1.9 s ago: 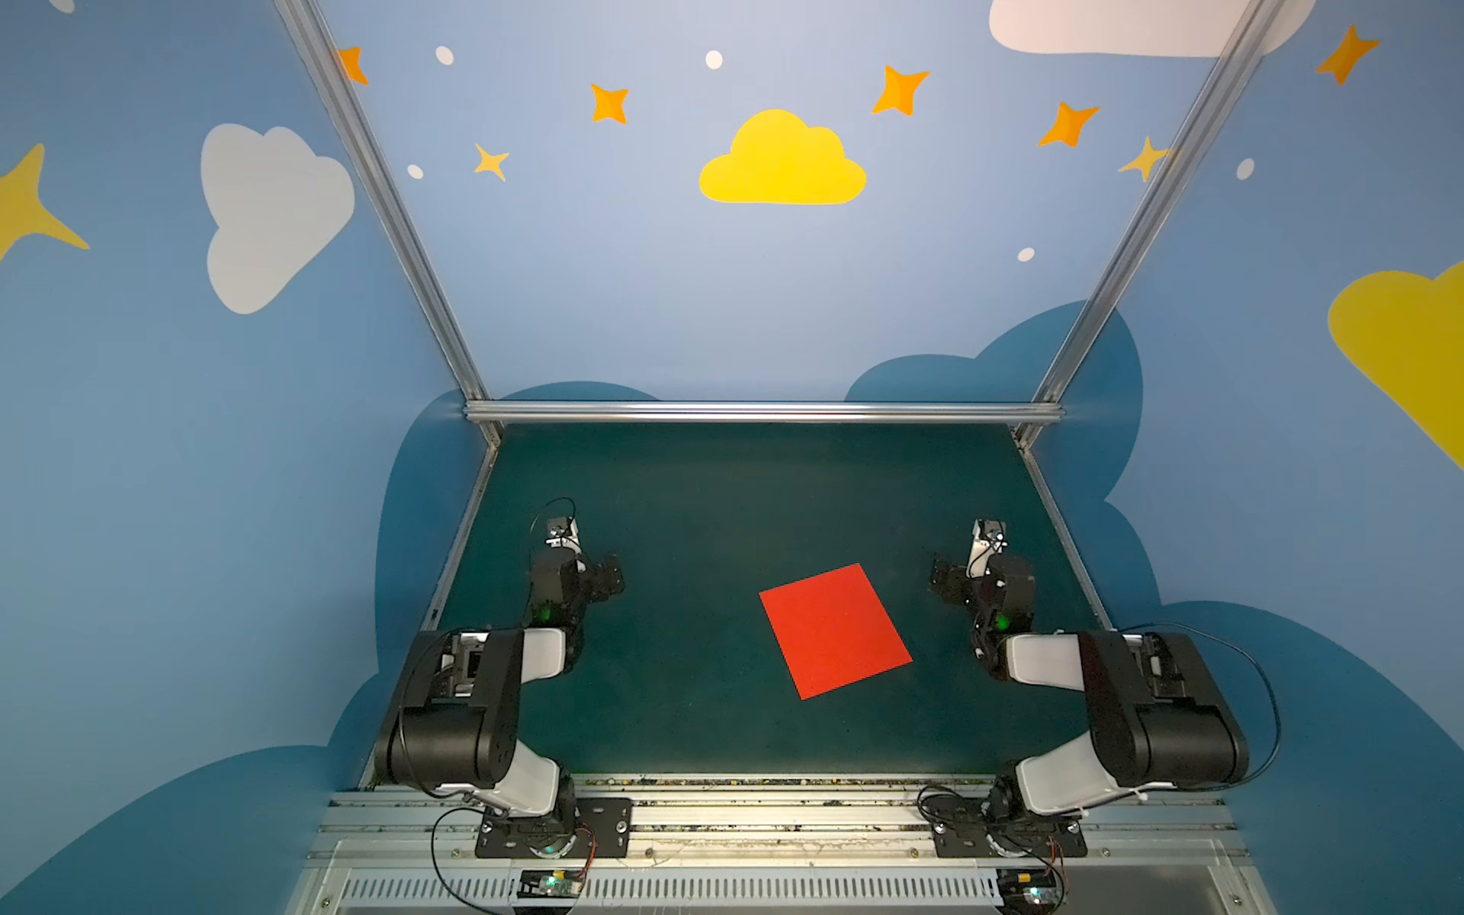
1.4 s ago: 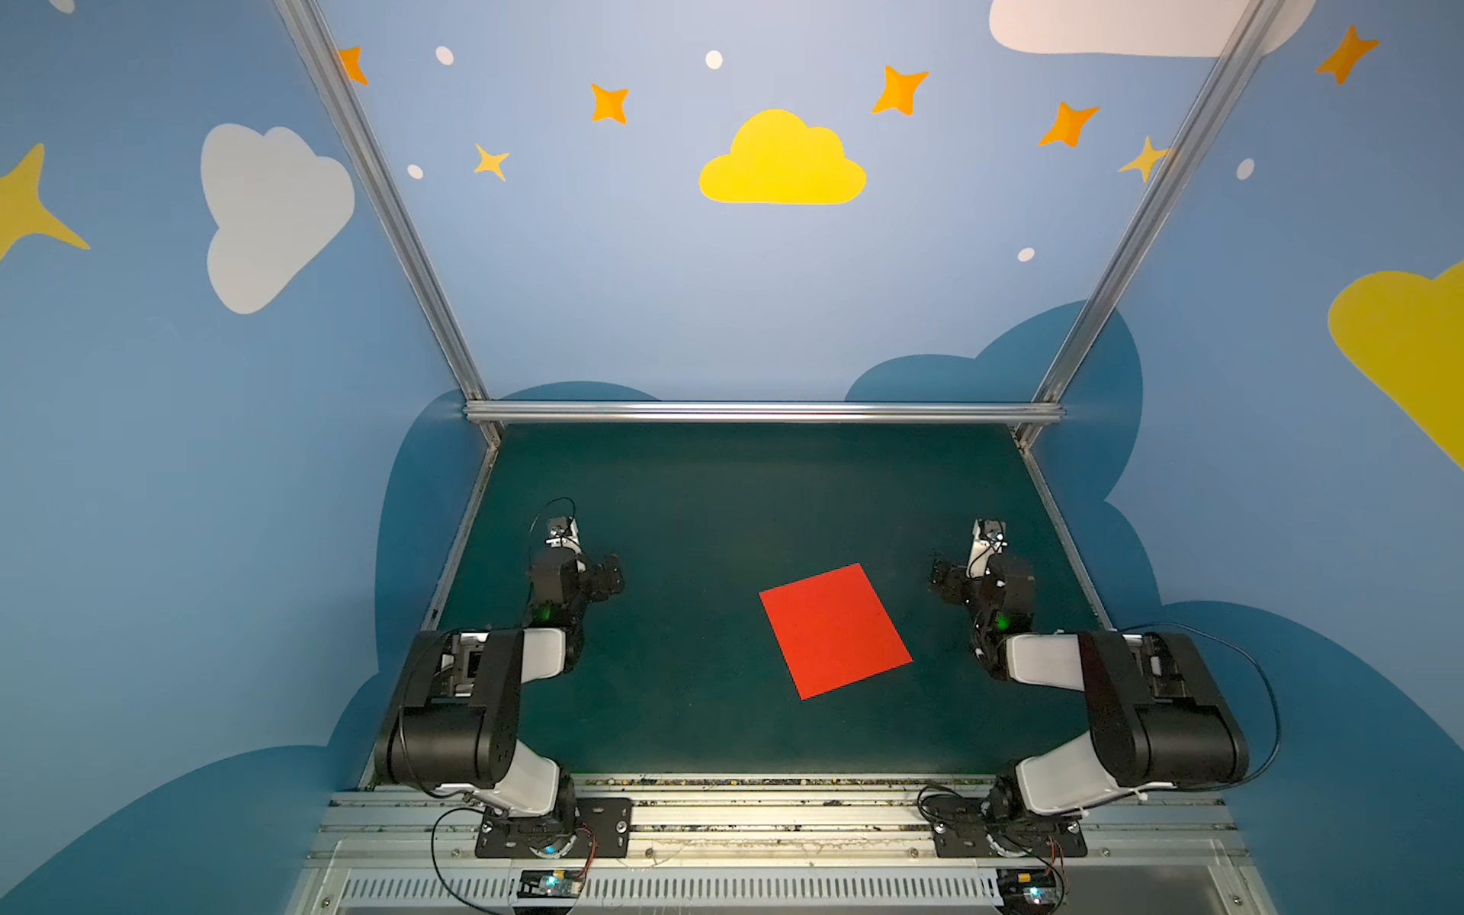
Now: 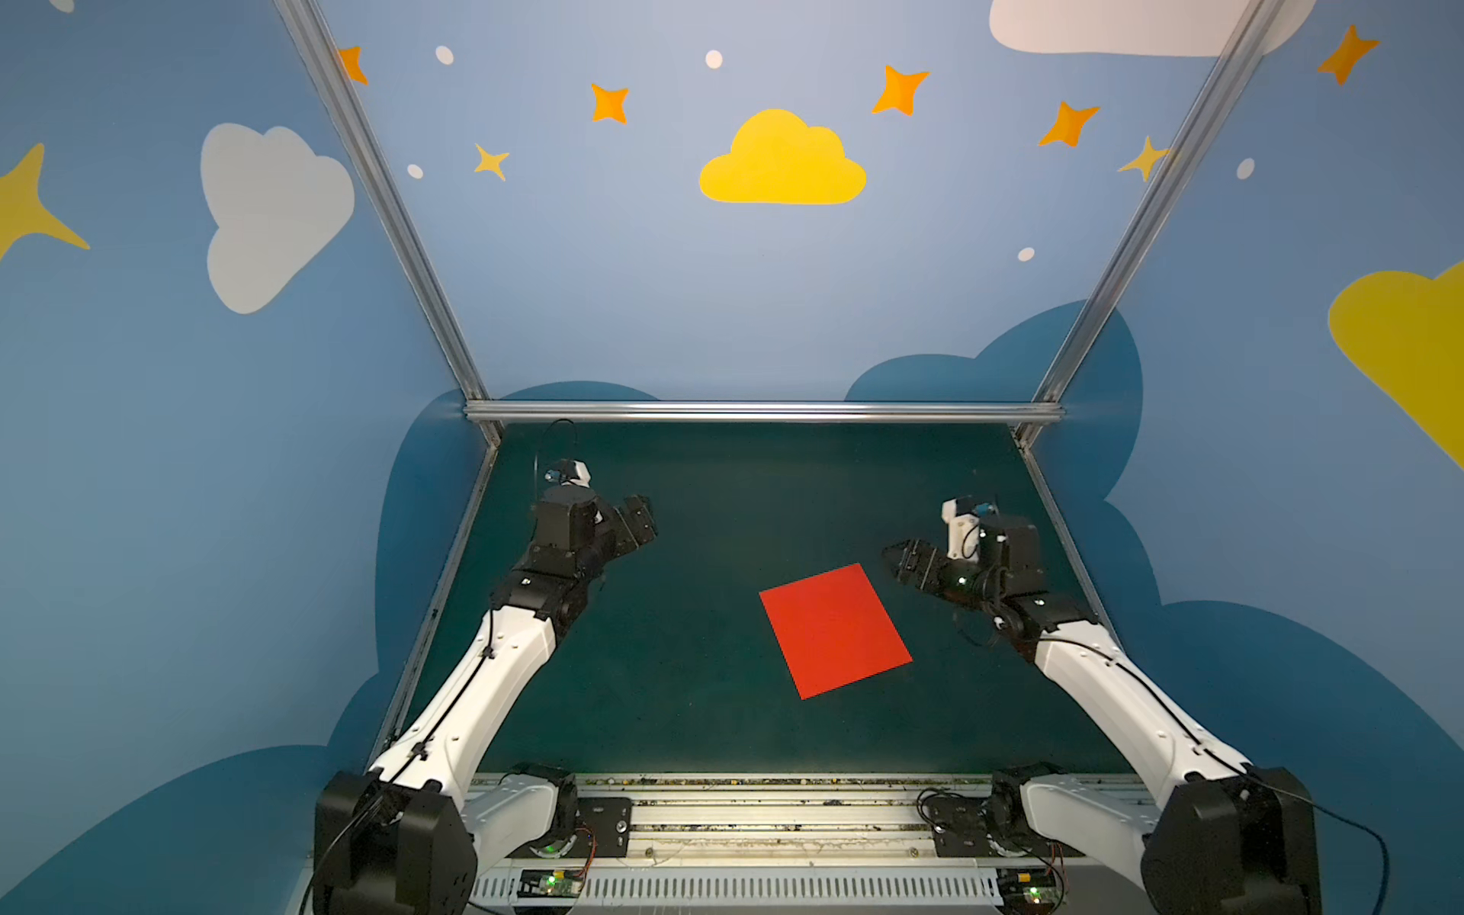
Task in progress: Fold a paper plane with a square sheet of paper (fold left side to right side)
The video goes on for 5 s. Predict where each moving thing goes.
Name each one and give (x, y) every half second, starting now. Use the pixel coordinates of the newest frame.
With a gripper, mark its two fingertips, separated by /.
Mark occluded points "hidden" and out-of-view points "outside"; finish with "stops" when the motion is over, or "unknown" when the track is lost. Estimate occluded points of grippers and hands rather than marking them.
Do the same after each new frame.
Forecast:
left gripper: (647, 503)/(656, 533) (695, 576)/(700, 604) (698, 576)/(702, 604) (718, 581)/(725, 608) (759, 594)/(758, 616) (801, 606)/(791, 624) stops
right gripper: (887, 549)/(897, 579) (801, 661)/(817, 686) (755, 634)/(766, 657) (810, 588)/(830, 611) (853, 618)/(880, 642) (897, 647)/(929, 673) (878, 627)/(910, 657) (868, 619)/(901, 648) (874, 623)/(908, 653) (874, 631)/(908, 661) (867, 620)/(901, 651)

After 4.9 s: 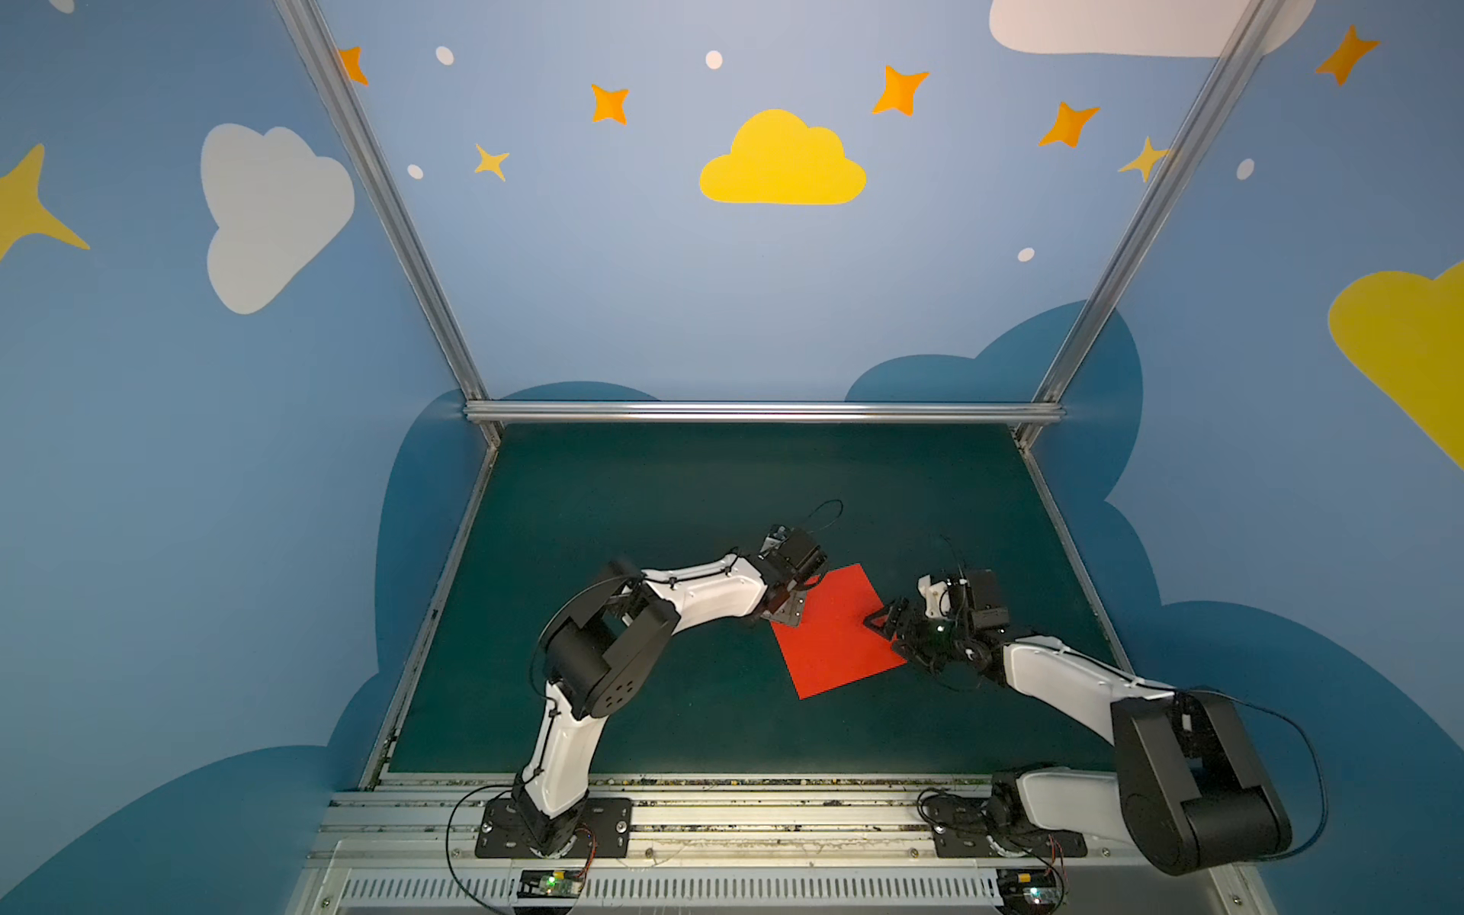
left gripper: (803, 606)/(794, 624) (803, 606)/(794, 624) (803, 605)/(795, 623) (803, 604)/(796, 622) (804, 604)/(797, 622) (805, 604)/(798, 622) (805, 604)/(798, 622) (805, 604)/(798, 622) (805, 603)/(798, 621) (796, 594)/(792, 615) (782, 578)/(779, 607)
right gripper: (865, 620)/(899, 652) (887, 627)/(920, 655) (898, 641)/(930, 668) (886, 642)/(920, 671) (883, 640)/(915, 669) (891, 644)/(919, 672) (901, 650)/(920, 669) (905, 653)/(916, 666) (905, 655)/(911, 663) (901, 633)/(905, 640) (892, 575)/(896, 581)

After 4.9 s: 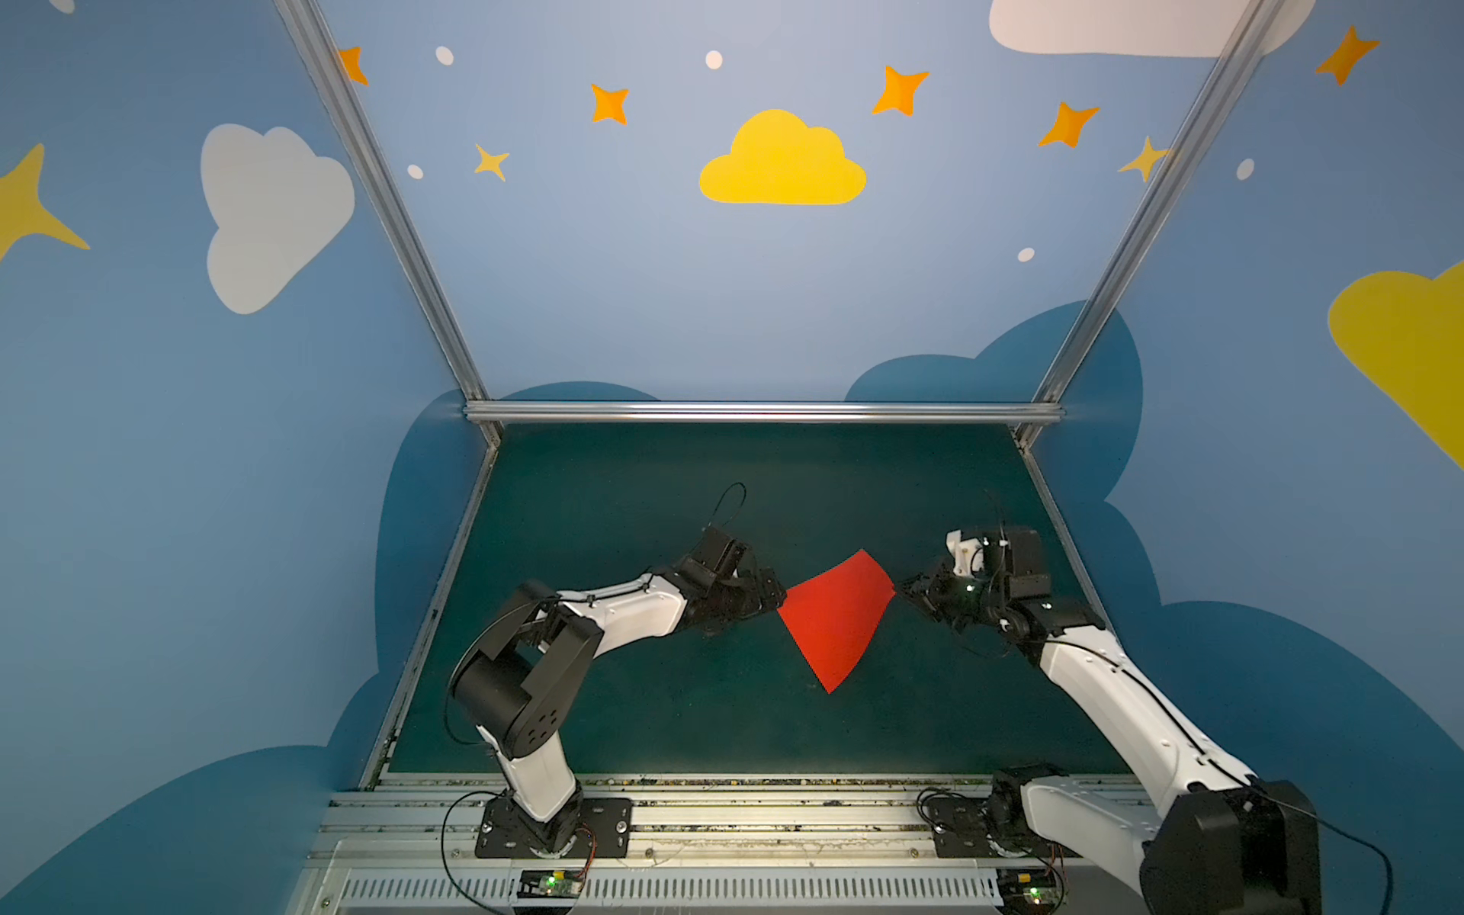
red square paper: (835, 618) (844, 586) (851, 528) (853, 525) (844, 515) (845, 511) (851, 512) (854, 554) (820, 622) (781, 632) (770, 634)
left gripper: (778, 579)/(780, 604) (801, 574)/(773, 620) (821, 544)/(803, 597) (842, 531)/(833, 599) (835, 545)/(839, 585) (820, 558)/(830, 574) (810, 551)/(817, 560) (797, 536)/(797, 545) (769, 588)/(769, 597) (738, 599)/(734, 610) (728, 607)/(724, 619)
right gripper: (894, 586)/(899, 592) (881, 531)/(883, 538) (869, 471)/(872, 478) (864, 462)/(866, 469) (873, 467)/(876, 474) (889, 474)/(891, 481) (902, 496)/(907, 508) (910, 544)/(931, 578) (891, 598)/(920, 630) (842, 614)/(853, 625) (814, 618)/(821, 623)

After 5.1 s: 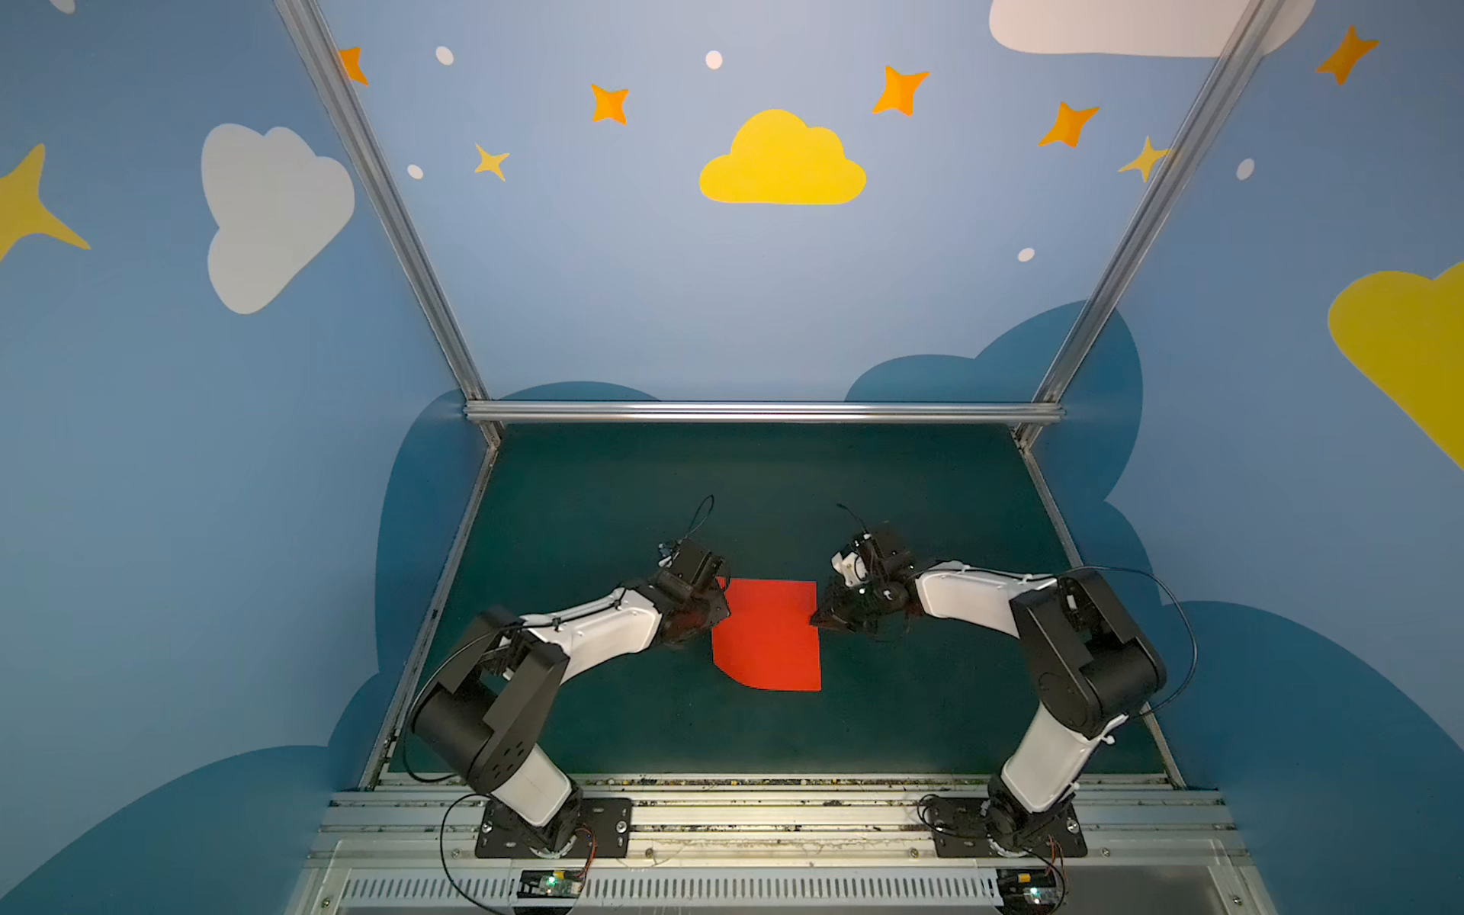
left gripper: (727, 608)/(723, 620) (764, 599)/(760, 611) (806, 613)/(802, 623) (812, 621)/(808, 630) (808, 627)/(803, 636) (808, 627)/(803, 636) (804, 612)/(799, 626) (792, 576)/(786, 600) (778, 597)/(774, 610) (771, 604)/(766, 618) (766, 604)/(762, 615)
right gripper: (810, 618)/(817, 622) (812, 618)/(817, 624) (812, 618)/(817, 624) (828, 602)/(834, 609) (822, 595)/(828, 602) (802, 589)/(807, 596) (793, 595)/(798, 602) (791, 595)/(795, 602) (789, 589)/(794, 595) (789, 565)/(796, 572) (810, 588)/(817, 595)

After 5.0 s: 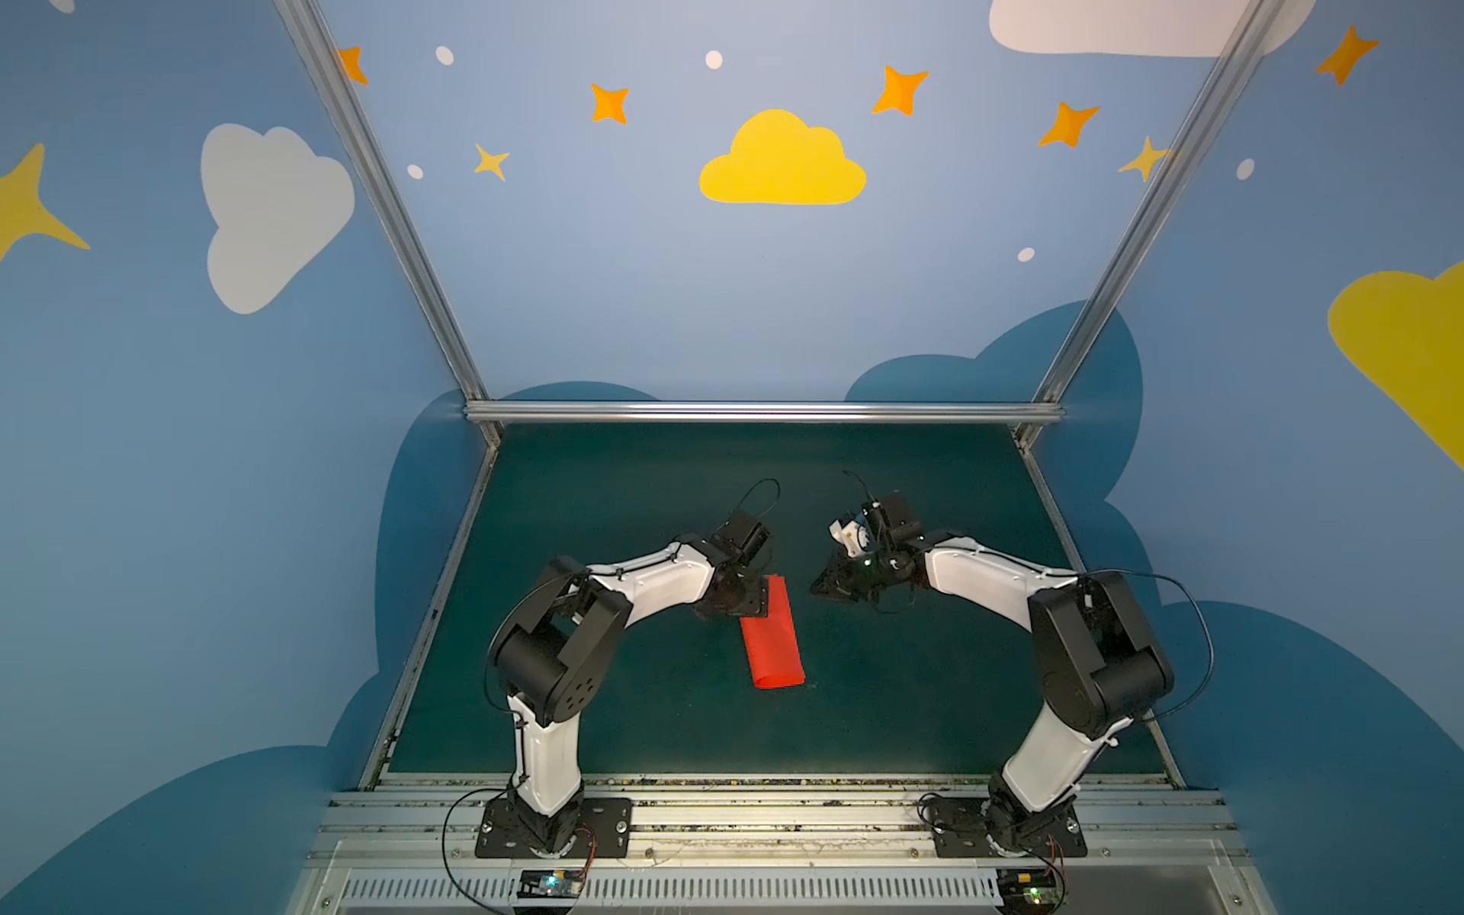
right gripper: (810, 588)/(817, 595) (804, 632)/(811, 639) (790, 620)/(795, 627) (781, 624)/(786, 631) (780, 627)/(785, 634) (783, 624)/(787, 630) (796, 608)/(800, 615) stops

